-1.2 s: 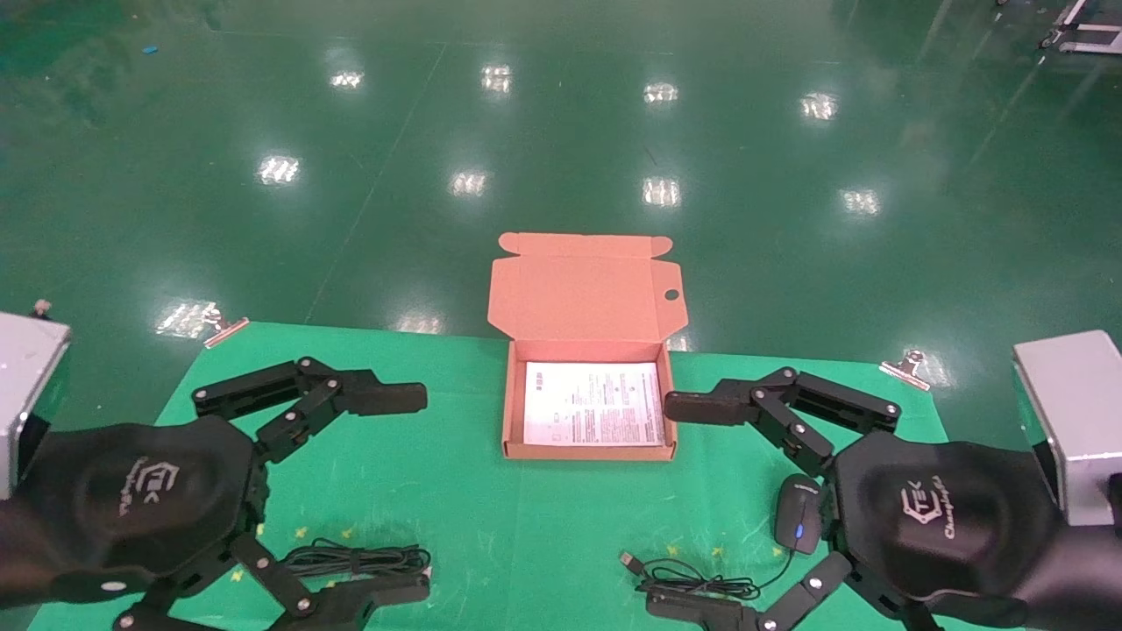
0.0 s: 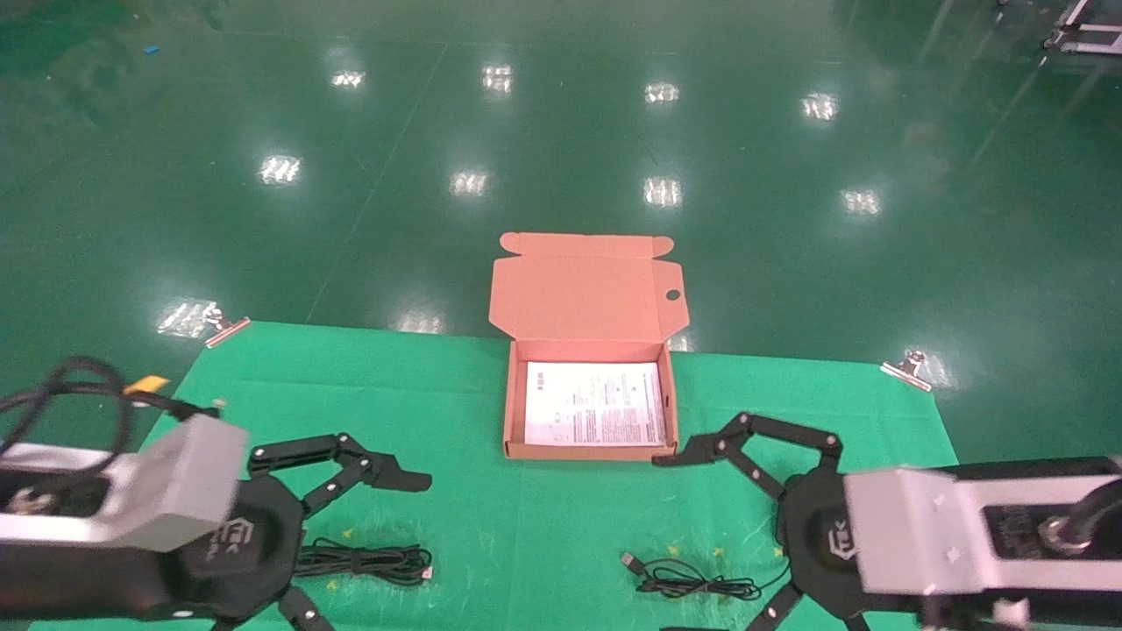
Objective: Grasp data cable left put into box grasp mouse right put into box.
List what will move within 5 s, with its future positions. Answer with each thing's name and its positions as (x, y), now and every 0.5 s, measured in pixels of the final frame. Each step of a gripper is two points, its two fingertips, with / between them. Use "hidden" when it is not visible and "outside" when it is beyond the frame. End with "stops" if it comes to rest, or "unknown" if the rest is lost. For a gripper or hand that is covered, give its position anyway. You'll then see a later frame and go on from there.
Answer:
black bundled data cable: (356, 563) (356, 563) (356, 563) (356, 563) (356, 563) (356, 563) (356, 563) (356, 560) (357, 555) (369, 424) (379, 322)
black wired mouse: (771, 531) (771, 531) (771, 531) (771, 531) (771, 531) (771, 531) (771, 531) (771, 533) (770, 537) (779, 435) (729, 333)
robot's left gripper: outside/(426, 516) outside/(386, 545) (318, 617)/(346, 533) (322, 614)/(343, 537) (342, 606)/(350, 534) (345, 601)/(348, 532) (348, 596)/(350, 535) (351, 586)/(353, 547) (353, 569)/(353, 555) (351, 450)/(351, 442) (397, 276)/(397, 267)
robot's right gripper: (680, 618)/(670, 489) outside/(684, 545) outside/(705, 562) outside/(702, 568) outside/(700, 559) (723, 629)/(700, 557) (719, 626)/(699, 560) (713, 615)/(700, 572) (710, 597)/(706, 583) (742, 453)/(741, 446) (685, 187)/(687, 179)

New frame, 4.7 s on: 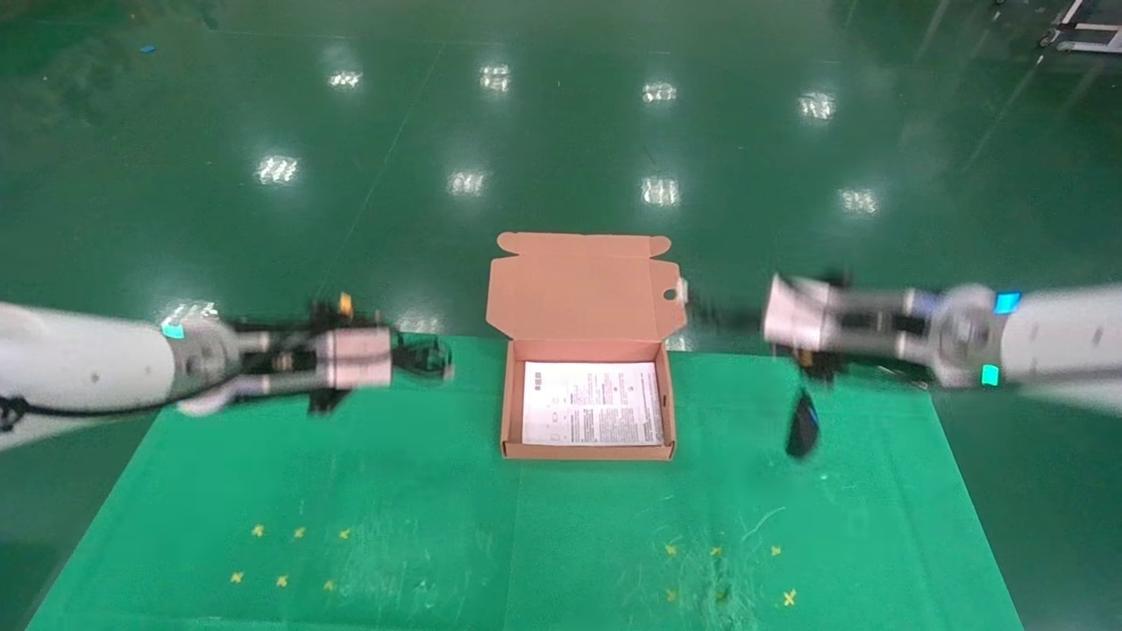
black bundled data cable: (375, 359) (382, 297) (389, 235) (376, 203) (334, 215) (309, 223) (314, 228) (356, 248) (461, 304) (568, 365) (589, 366)
black wired mouse: (784, 384) (693, 300) (603, 215) (545, 199) (535, 285) (531, 356) (555, 383) (576, 407) stops
robot's left gripper: (366, 375)/(366, 366) (412, 229)/(412, 220) (413, 189)/(412, 180) (347, 221)/(345, 212) (297, 237)/(296, 228) (295, 238)/(294, 230) (296, 239)/(294, 230) (355, 263)/(354, 255) (480, 317)/(480, 310) (552, 363)/(552, 356) (577, 371)/(577, 363)
robot's right gripper: (740, 343)/(741, 336) (631, 116)/(633, 108) (561, 72)/(563, 63) (550, 153)/(551, 145) (535, 255)/(535, 249) (524, 304)/(526, 298) (566, 346)/(567, 340) (585, 363)/(588, 353) (675, 353)/(685, 323) (734, 357)/(754, 304) (752, 364)/(776, 303)

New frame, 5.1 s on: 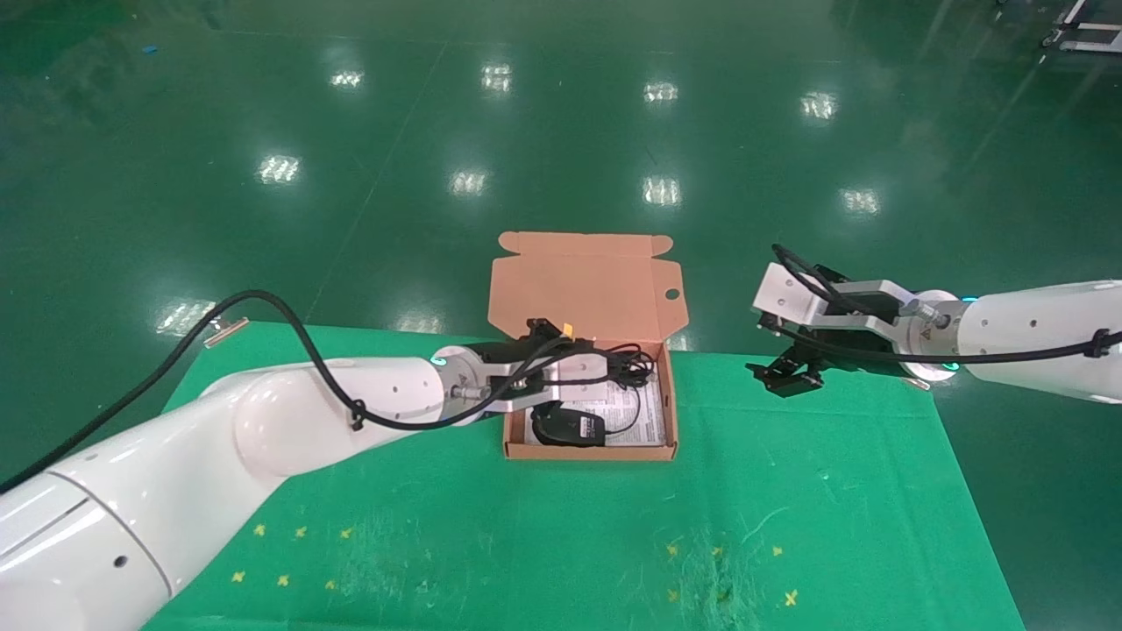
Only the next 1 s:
black bundled data cable: (593, 366) (582, 401) (582, 403)
robot's left gripper: (577, 372)/(577, 363) (569, 346)/(568, 326) (563, 337)/(555, 292)
robot's right gripper: (752, 364)/(776, 302) (759, 309)/(784, 243) (747, 311)/(770, 242)

